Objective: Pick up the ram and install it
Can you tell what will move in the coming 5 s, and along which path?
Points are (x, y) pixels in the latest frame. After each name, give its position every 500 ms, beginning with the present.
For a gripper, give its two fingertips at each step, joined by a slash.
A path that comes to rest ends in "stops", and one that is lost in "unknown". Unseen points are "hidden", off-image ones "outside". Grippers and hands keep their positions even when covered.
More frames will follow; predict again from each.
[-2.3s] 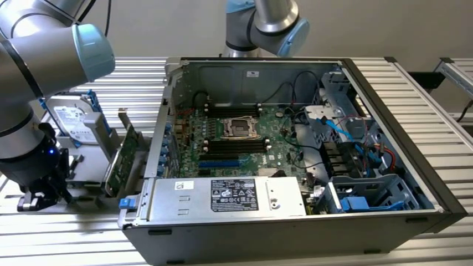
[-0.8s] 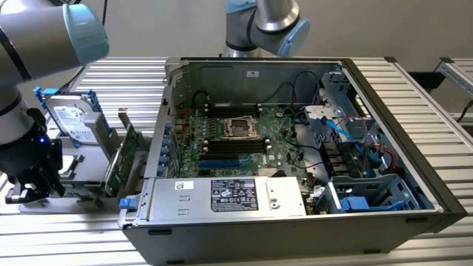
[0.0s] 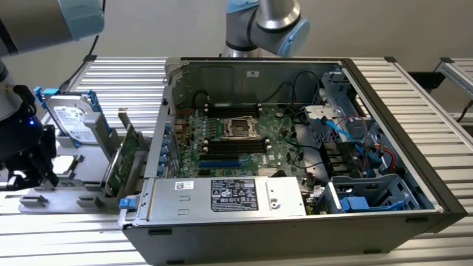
green RAM stick: (52, 184) (51, 177) (52, 169) (54, 161) (58, 151) (65, 142) (75, 135) (89, 132) (103, 128) (117, 125) (133, 122)
gripper: (51, 183)/(50, 185) (54, 176)/(53, 178) (58, 168)/(57, 170) (61, 160)/(60, 162) (64, 150)/(63, 152) (70, 141)/(69, 142) (82, 134)/(81, 136) (96, 131)/(96, 133) (111, 127)/(110, 129) (126, 124)/(126, 126) (141, 121)/(141, 122)

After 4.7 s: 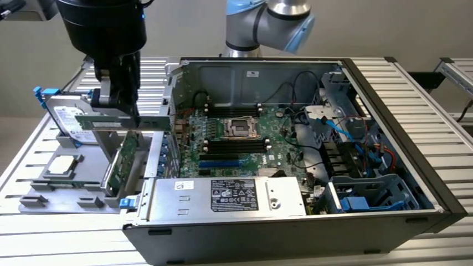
green RAM stick: (123, 123) (140, 120) (154, 117) (169, 114) (184, 111) (193, 106) (202, 101) (211, 96) (219, 91) (227, 87) (231, 85)
gripper: (132, 123)/(132, 124) (147, 119)/(147, 121) (163, 116)/(162, 118) (178, 113)/(177, 115) (192, 111)/(192, 112) (202, 106)/(202, 108) (210, 100)/(210, 102) (217, 95)/(217, 96) (224, 90)/(224, 91) (234, 86)/(234, 87) (244, 83)/(244, 85)

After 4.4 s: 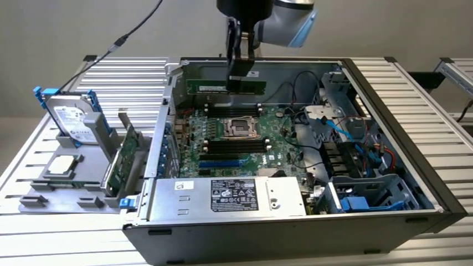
green RAM stick: (226, 87) (230, 86) (234, 84) (238, 83) (240, 82) (241, 81) (241, 81) (241, 81) (242, 82) (241, 84) (241, 86)
gripper: (232, 87)/(232, 88) (243, 84)/(243, 85) (244, 82)/(244, 83) (244, 81)/(244, 82) (244, 81)/(244, 82) (245, 81)/(245, 82) (246, 80)/(246, 81) (246, 80)/(246, 81) (246, 80)/(246, 81) (246, 81)/(246, 82) (245, 85)/(245, 86)

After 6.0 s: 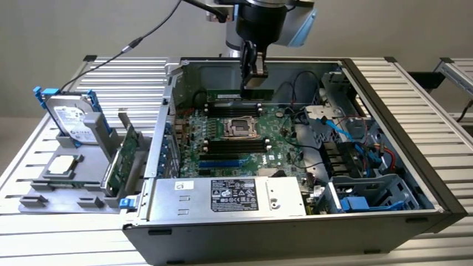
green RAM stick: (240, 95) (240, 101) (240, 107) (239, 112) (239, 116) (239, 120) (239, 123) (239, 126) (239, 129) (239, 132) (239, 135)
gripper: (245, 94)/(245, 96) (245, 100)/(245, 101) (245, 107)/(245, 108) (245, 112)/(245, 113) (245, 116)/(245, 117) (244, 119)/(245, 120) (244, 122)/(244, 123) (244, 125)/(244, 126) (244, 128)/(244, 129) (243, 131)/(244, 132) (243, 134)/(243, 135)

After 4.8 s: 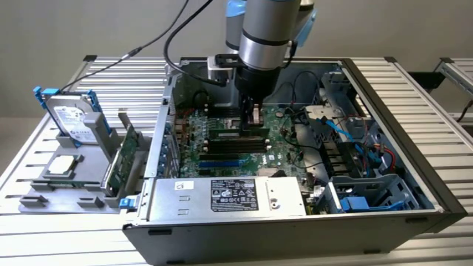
green RAM stick: (239, 134) (238, 137) (238, 139) (237, 141) stops
gripper: (243, 133)/(243, 134) (243, 135)/(243, 137) (242, 138)/(242, 139) (242, 141)/(242, 142) stops

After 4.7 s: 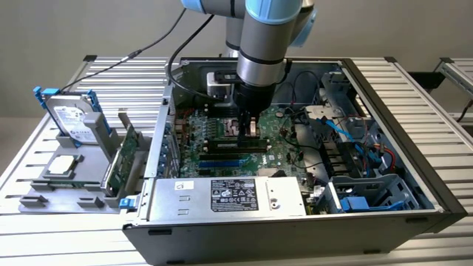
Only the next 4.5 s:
gripper: (241, 143)/(242, 145) (241, 143)/(242, 144) (241, 143)/(242, 145) (241, 144)/(242, 145) (241, 144)/(241, 145) (241, 142)/(242, 147) (240, 139)/(243, 150) (240, 134)/(243, 147) stops

